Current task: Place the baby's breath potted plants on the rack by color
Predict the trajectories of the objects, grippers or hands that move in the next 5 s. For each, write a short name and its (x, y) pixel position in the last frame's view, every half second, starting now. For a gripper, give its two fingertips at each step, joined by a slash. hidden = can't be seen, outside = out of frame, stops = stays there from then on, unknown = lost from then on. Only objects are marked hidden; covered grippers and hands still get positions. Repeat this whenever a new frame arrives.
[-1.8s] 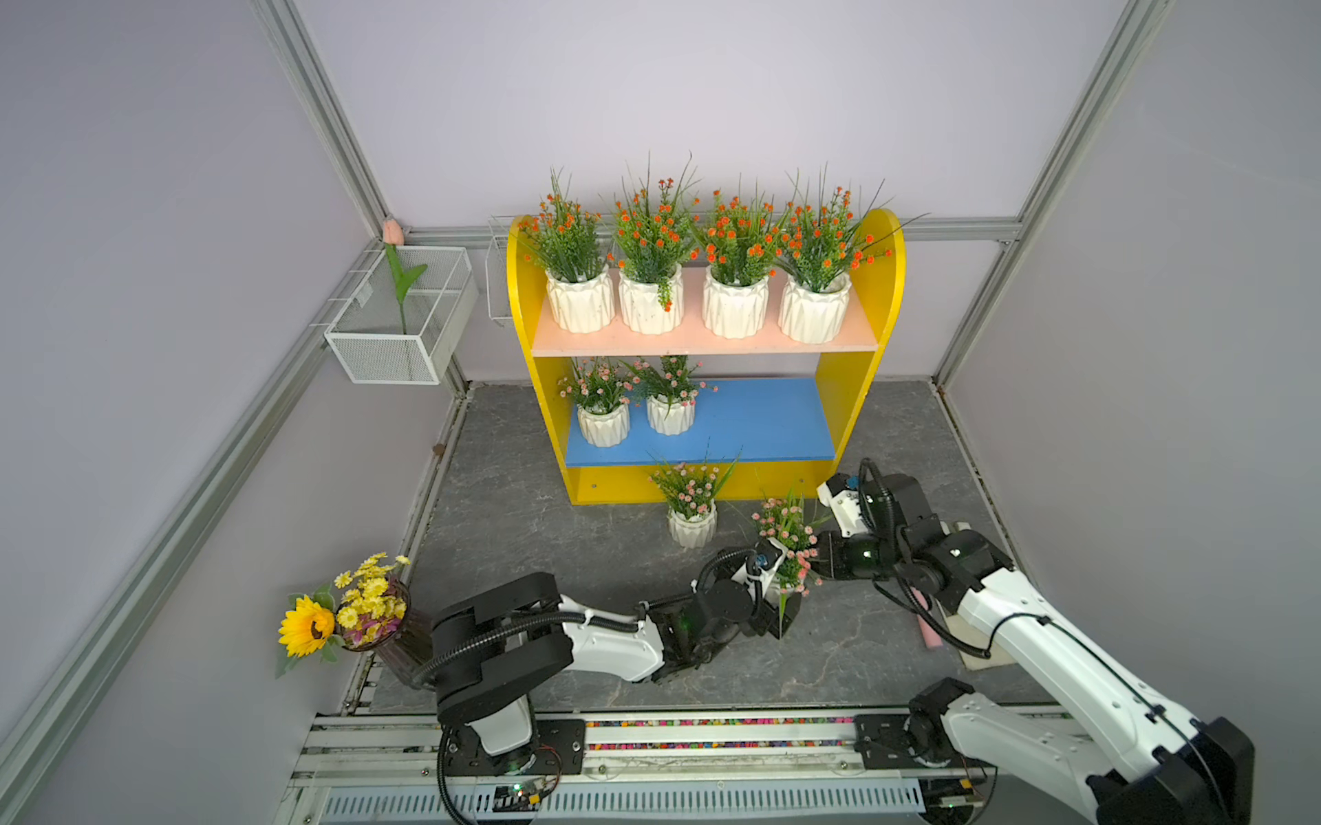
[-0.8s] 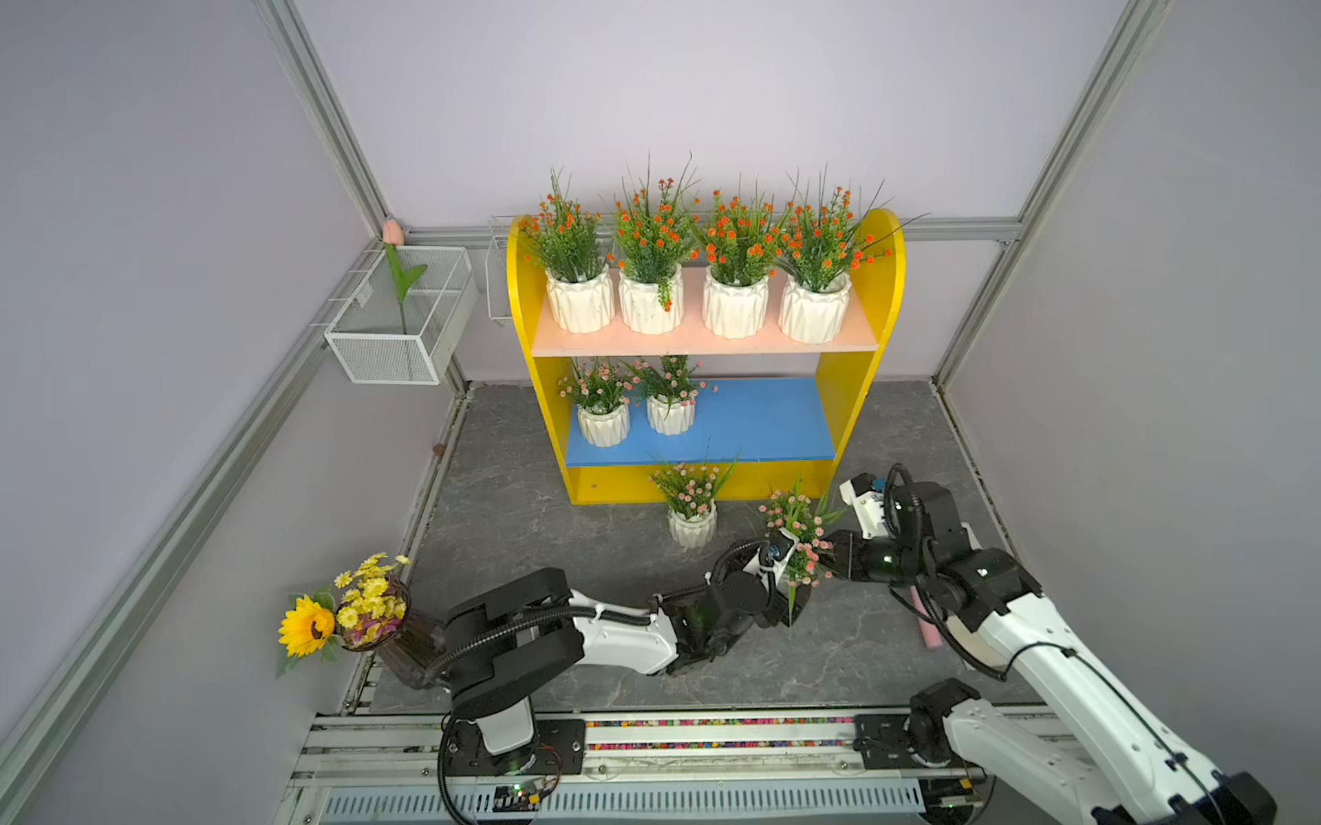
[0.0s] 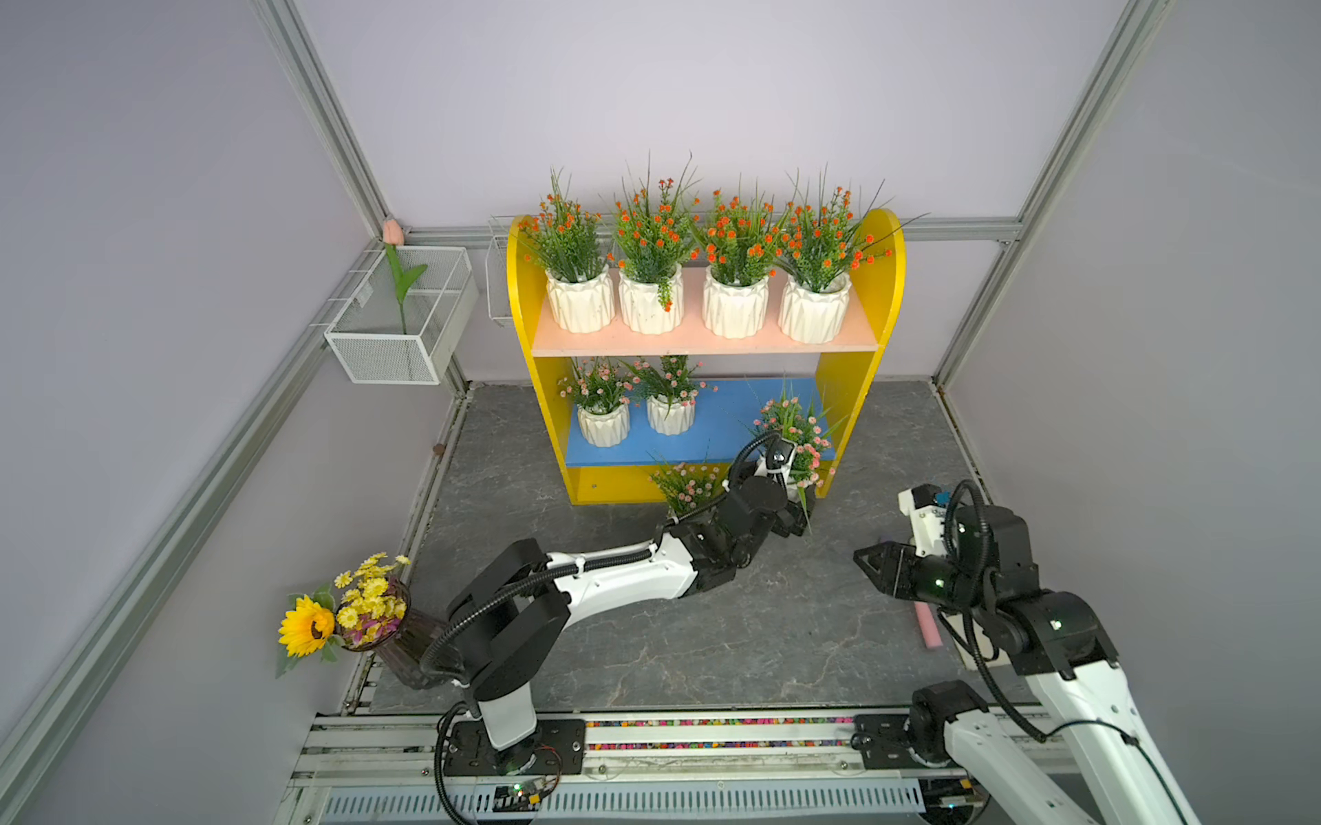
pink baby's breath in white pot: (793, 454) (774, 418) (759, 400) (746, 396) (737, 396) (731, 397) stops
robot's left gripper: (761, 462)/(808, 483) (745, 428)/(791, 444) (722, 407)/(767, 417) (721, 400)/(765, 407) (711, 401)/(755, 404) (701, 406)/(750, 407) (701, 401)/(752, 401) (694, 432)/(748, 437) (649, 494)/(703, 502) (618, 524)/(672, 530) (610, 525)/(664, 530)
robot's right gripper: (857, 555)/(870, 557) (862, 563)/(876, 565) (862, 565)/(877, 567) (863, 565)/(877, 567) (862, 565)/(877, 567) (861, 565)/(879, 567) (860, 565)/(880, 568) (835, 551)/(853, 554) (777, 533)/(794, 533) (719, 504)/(735, 502) (703, 504)/(716, 503)

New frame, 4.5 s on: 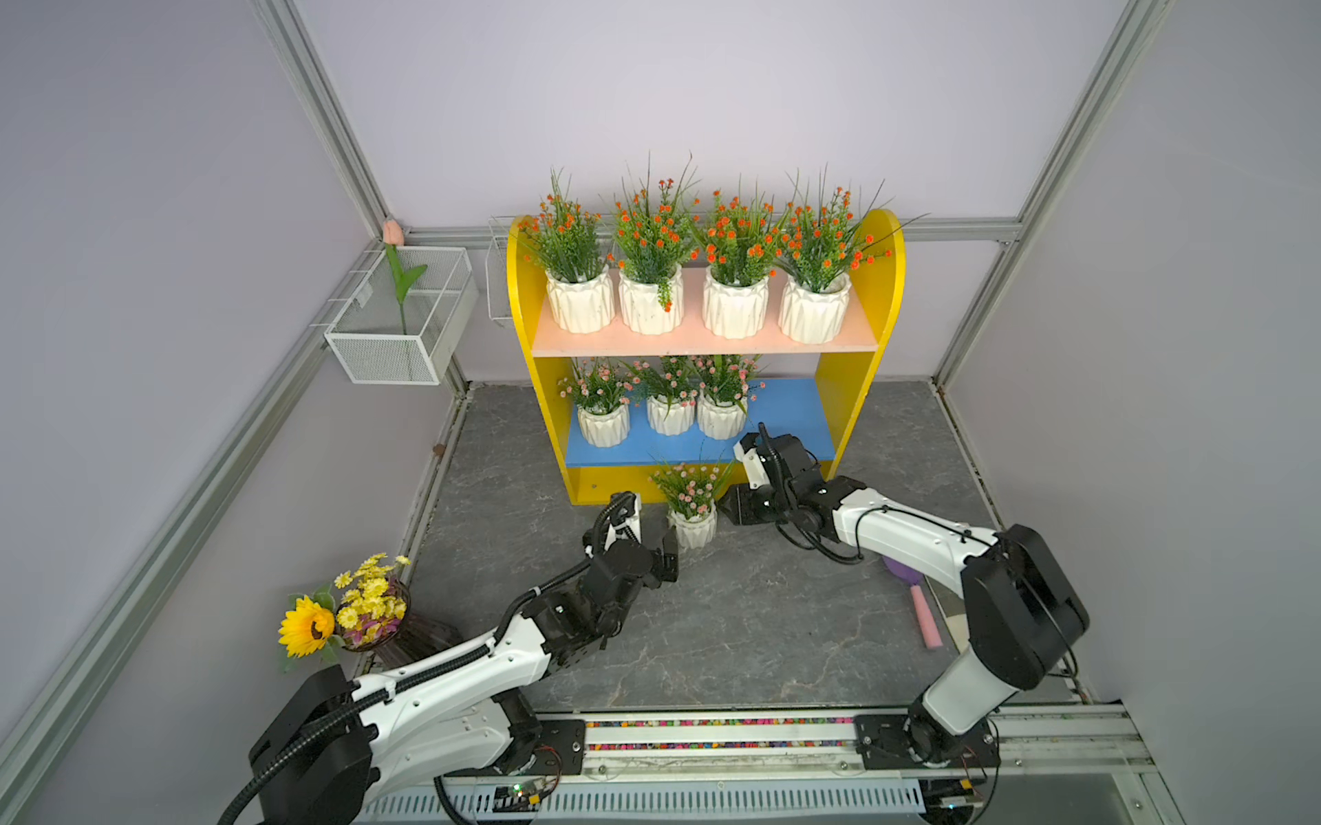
pink baby's breath in white pot: (691, 507) (691, 507) (687, 507) (708, 506) (743, 511) (779, 519) stops
robot's left gripper: (618, 524)/(672, 530) (610, 525)/(664, 530) (607, 529)/(661, 534) (617, 529)/(670, 538) (671, 545)/(717, 571) (696, 543)/(740, 572) (722, 545)/(763, 576) (746, 538)/(786, 570) (749, 540)/(789, 571) (746, 534)/(787, 564) (748, 530)/(789, 561)
robot's right gripper: (719, 504)/(734, 502) (703, 504)/(716, 503) (702, 501)/(709, 500) (727, 507)/(732, 506) (756, 502)/(761, 501) (789, 519)/(796, 518) (830, 536)/(844, 536) (821, 535)/(837, 536) (805, 515)/(818, 516) (801, 510)/(806, 510) (803, 513)/(807, 513)

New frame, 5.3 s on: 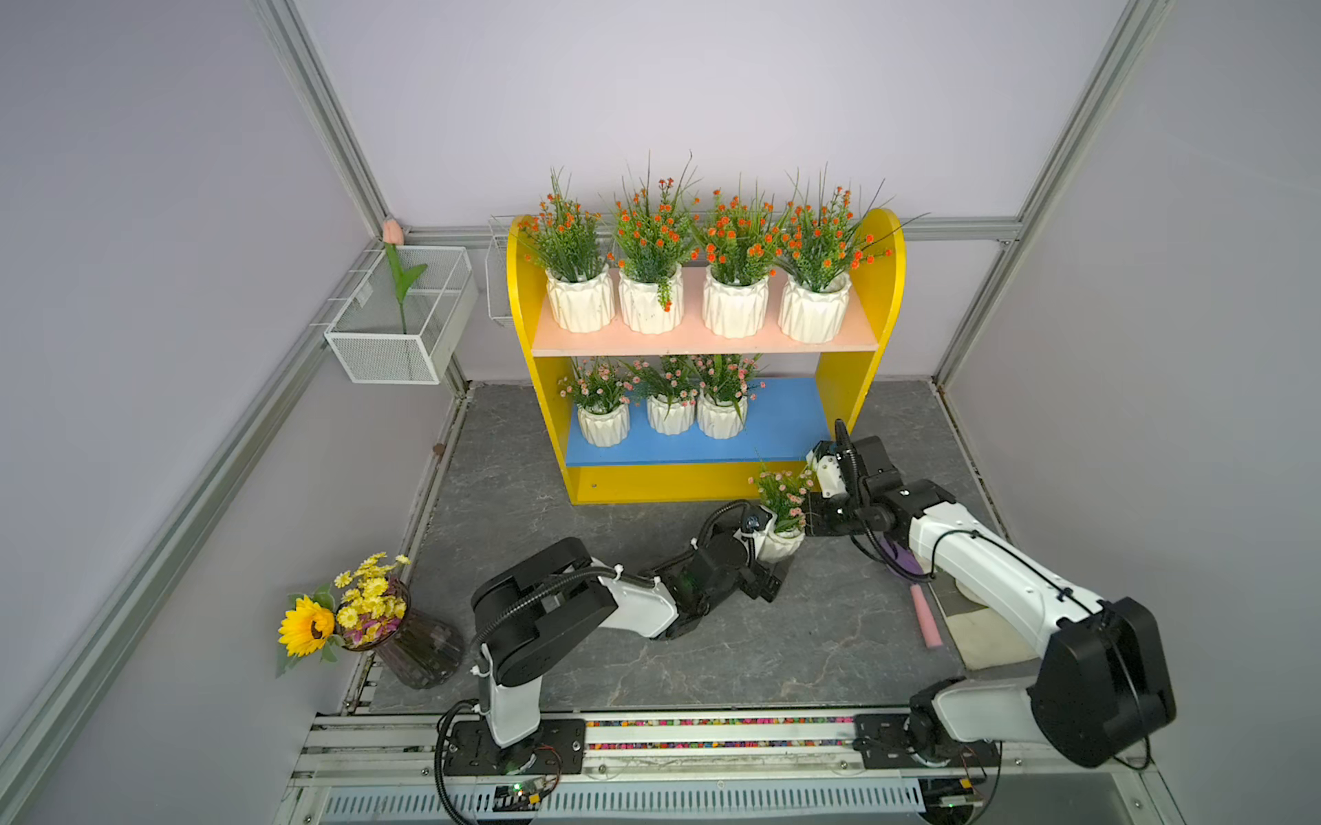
pink baby's breath in white pot: (782, 518) (780, 526) (778, 528) (776, 533) (773, 537) (771, 536) (778, 526) (785, 516) (792, 506) (798, 491) (804, 463)
robot's left gripper: (750, 527)/(791, 559) (751, 530)/(791, 563) (750, 532)/(790, 566) (749, 535)/(790, 567) (751, 540)/(788, 569) (749, 540)/(785, 567) (760, 529)/(796, 554) (763, 521)/(800, 546) (765, 516)/(802, 542) (770, 503)/(808, 530) (772, 475)/(811, 501)
robot's right gripper: (798, 518)/(802, 518) (796, 526)/(800, 526) (796, 530)/(798, 530) (793, 534)/(795, 534) (790, 537)/(793, 537) (784, 539)/(791, 540) (805, 537)/(815, 538) (824, 541)/(835, 544) (825, 528)/(836, 532) (818, 516)/(829, 519) (818, 513)/(829, 516)

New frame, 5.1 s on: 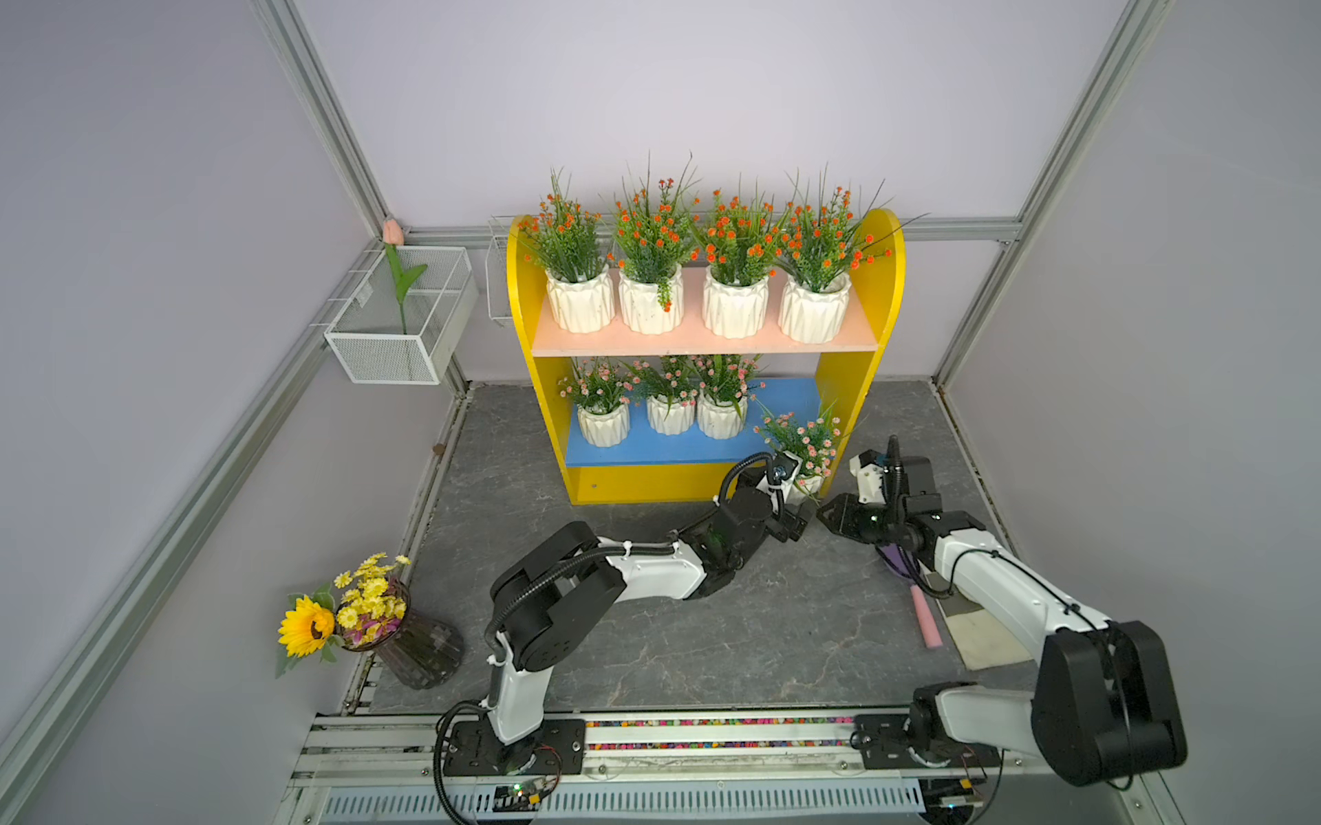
pink baby's breath in white pot: (805, 458) (805, 415) (810, 411) (802, 402) (795, 396) stops
robot's left gripper: (774, 467)/(813, 492) (777, 428)/(818, 451) (781, 426)/(819, 447) (774, 410)/(813, 426) (767, 410)/(813, 426) (754, 411)/(803, 426) (743, 452)/(794, 471) (573, 436)/(634, 435) (468, 496)/(527, 478) (462, 519)/(515, 499) (494, 498)/(543, 487)
robot's right gripper: (819, 513)/(830, 516) (832, 514)/(844, 518) (844, 523)/(857, 527) (847, 530)/(862, 534) (850, 531)/(868, 536) (850, 532)/(871, 538) (852, 526)/(888, 536) (872, 510)/(915, 524) (890, 509)/(936, 523) (882, 502)/(926, 511) (869, 498)/(912, 503)

